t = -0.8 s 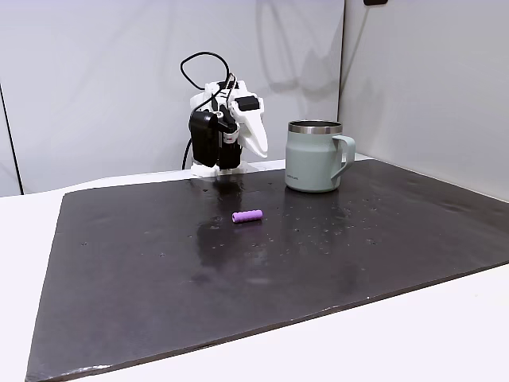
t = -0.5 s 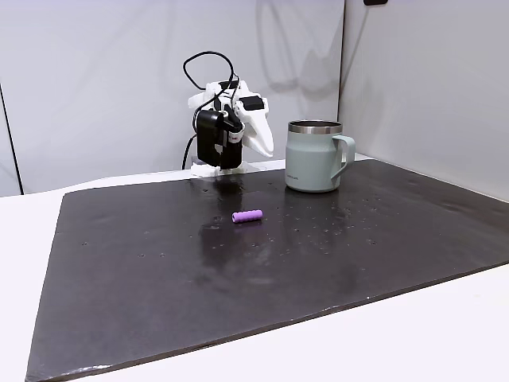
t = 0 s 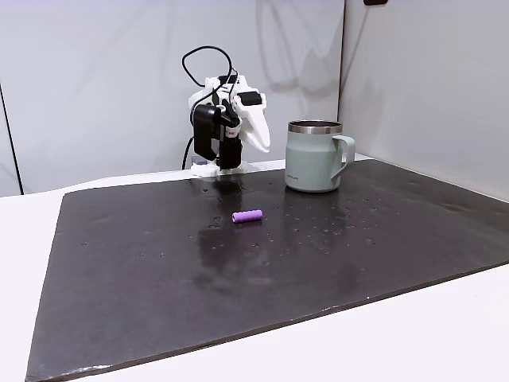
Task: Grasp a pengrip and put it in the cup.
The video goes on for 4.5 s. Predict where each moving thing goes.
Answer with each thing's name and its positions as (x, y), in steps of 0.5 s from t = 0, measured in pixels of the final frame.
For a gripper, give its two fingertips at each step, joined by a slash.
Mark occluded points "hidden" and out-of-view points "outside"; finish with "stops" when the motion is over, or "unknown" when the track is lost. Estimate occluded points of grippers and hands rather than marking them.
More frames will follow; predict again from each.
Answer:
purple pen grip: (247, 216) (247, 216) (247, 216) (247, 216) (247, 216) (248, 216) (248, 204) (250, 154) (268, 100) (309, 87)
white robot gripper: (268, 148)/(266, 153) (256, 143)/(253, 148) (244, 139)/(239, 144) (238, 166)/(233, 166) (243, 207)/(236, 199) (251, 223)/(244, 213) (249, 210)/(246, 202) (251, 159)/(246, 153) (270, 102)/(263, 100) (313, 88)/(304, 87)

